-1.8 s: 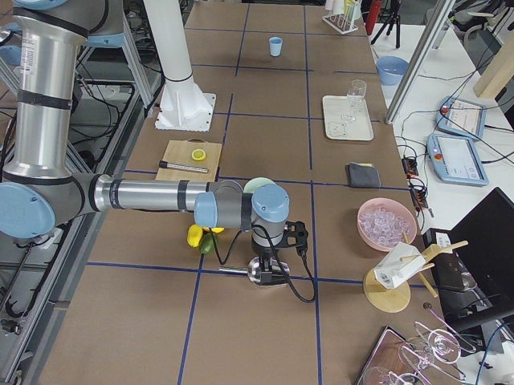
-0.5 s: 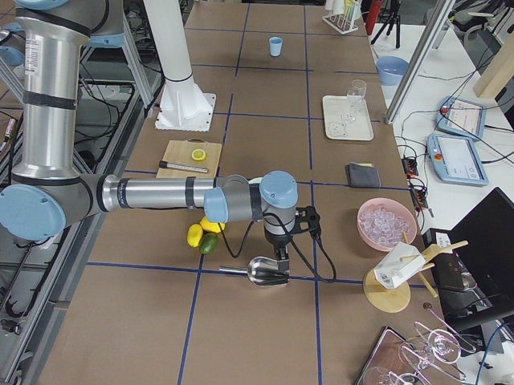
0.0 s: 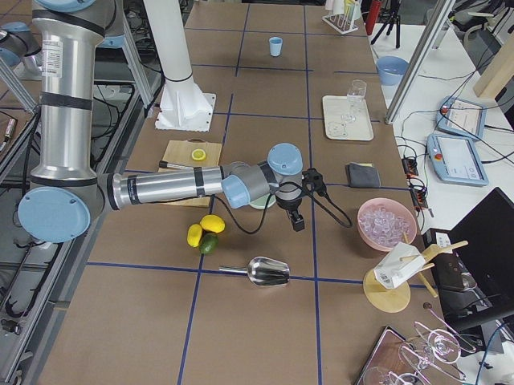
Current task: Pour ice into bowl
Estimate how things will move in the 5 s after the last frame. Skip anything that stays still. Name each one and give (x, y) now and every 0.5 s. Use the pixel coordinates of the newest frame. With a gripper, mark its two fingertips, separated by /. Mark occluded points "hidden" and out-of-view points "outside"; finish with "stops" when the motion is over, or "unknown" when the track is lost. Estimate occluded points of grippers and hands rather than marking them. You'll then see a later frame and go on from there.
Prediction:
light green bowl: (259, 192) (259, 192) (259, 192) (259, 192) (259, 192) (260, 190) (275, 157) (288, 127) (285, 108) (281, 95) (278, 99)
robot's right gripper: (285, 207)/(296, 229) (281, 198)/(289, 220) (264, 196)/(268, 218) (259, 192)/(260, 210) (257, 199)/(258, 209) (258, 204)/(258, 206) (274, 177)/(274, 178) (284, 137)/(284, 137) (278, 111)/(278, 111) (277, 105)/(277, 105) (276, 106)/(276, 110)

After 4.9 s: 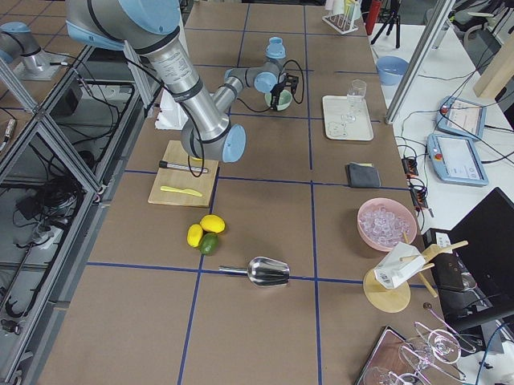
robot's left gripper: outside outside outside outside outside outside (304, 10)/(299, 17) (288, 19)/(284, 25) (281, 24)/(278, 31) (274, 31)/(271, 39) (271, 36)/(269, 43)
robot's right gripper: (276, 107)/(275, 109) (288, 95)/(286, 107) (309, 103)/(311, 119) (325, 163)/(335, 182) (303, 225)/(312, 250) (281, 249)/(286, 276) (275, 254)/(279, 281) (271, 256)/(275, 284) (269, 258)/(272, 286) (266, 260)/(269, 288) (265, 261)/(268, 290)

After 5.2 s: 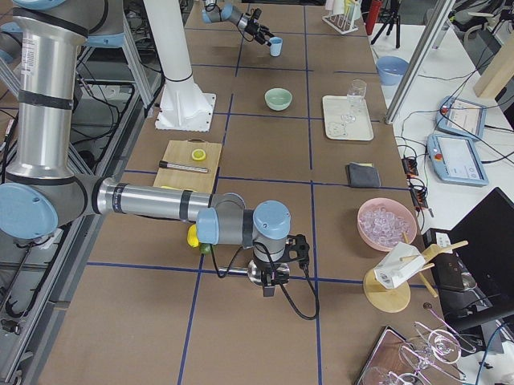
light blue cup: (275, 47) (275, 47) (275, 47) (275, 47) (275, 47) (275, 47) (275, 47) (283, 54) (291, 60) (297, 66) (292, 70)
robot's left gripper: (271, 39)/(269, 46) (273, 46)/(271, 53) (273, 46)/(271, 54) (274, 46)/(272, 54) (275, 47)/(274, 55) (276, 49)/(275, 56) (277, 50)/(275, 56) (287, 49)/(283, 58) (300, 59)/(295, 70) (304, 67)/(298, 78) (296, 73)/(290, 83)

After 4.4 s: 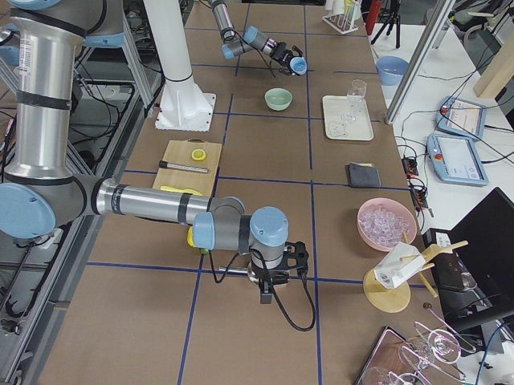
light blue cup: (298, 66) (293, 69) (287, 73) (284, 75) (285, 73) (287, 72) (288, 70) (290, 65) (291, 61) (290, 55) (289, 47)
robot's left gripper: (304, 66)/(298, 77) (297, 73)/(291, 83) (292, 71)/(286, 81) (290, 72)/(286, 80) (291, 72)/(288, 77) (291, 71)/(289, 75) (295, 64)/(293, 70) (300, 62)/(296, 72) (298, 61)/(292, 72) (296, 59)/(292, 68) (289, 51)/(286, 56)

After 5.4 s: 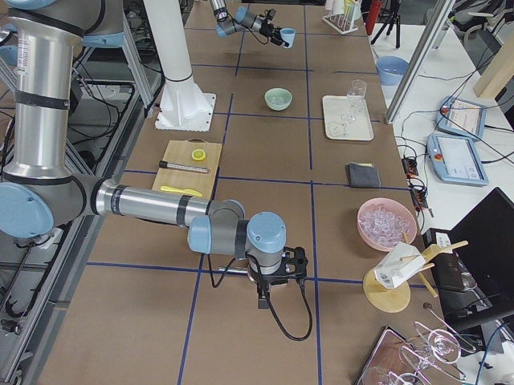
robot's left gripper: (289, 42)/(286, 47) (288, 42)/(287, 48) (287, 44)/(286, 50) (286, 45)/(285, 51) (284, 47)/(283, 53) (283, 46)/(281, 54) (285, 38)/(284, 46) (286, 33)/(284, 41) (294, 30)/(289, 39) (311, 10)/(303, 22) outside/(305, 4)
robot's right gripper: (263, 272)/(263, 301) (266, 270)/(266, 300) (267, 270)/(267, 300) (267, 270)/(268, 299) (267, 270)/(268, 299) (267, 270)/(268, 300) (267, 270)/(267, 300) (267, 269)/(268, 299) (268, 268)/(269, 297) (271, 265)/(272, 295) (276, 254)/(278, 283)

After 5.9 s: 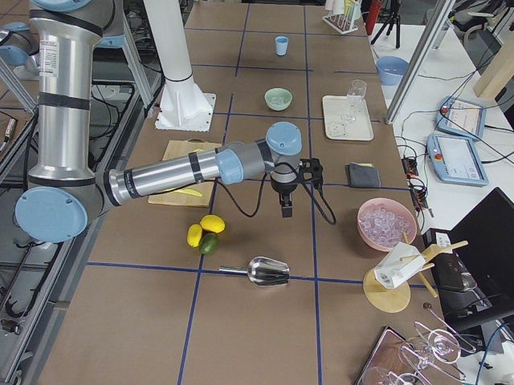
light green bowl: (278, 99) (278, 99) (278, 99) (278, 99) (278, 99) (278, 99) (281, 98) (287, 96) (288, 113) (286, 145) (284, 174)
robot's right gripper: (282, 191)/(285, 215) (283, 145)/(288, 166) (284, 107)/(286, 124) (284, 89)/(283, 104) (280, 98)/(278, 111) (276, 104)/(275, 114) (282, 108)/(282, 109) (287, 104)/(287, 105) (288, 111)/(288, 112) (295, 147)/(295, 148) (286, 189)/(287, 190)

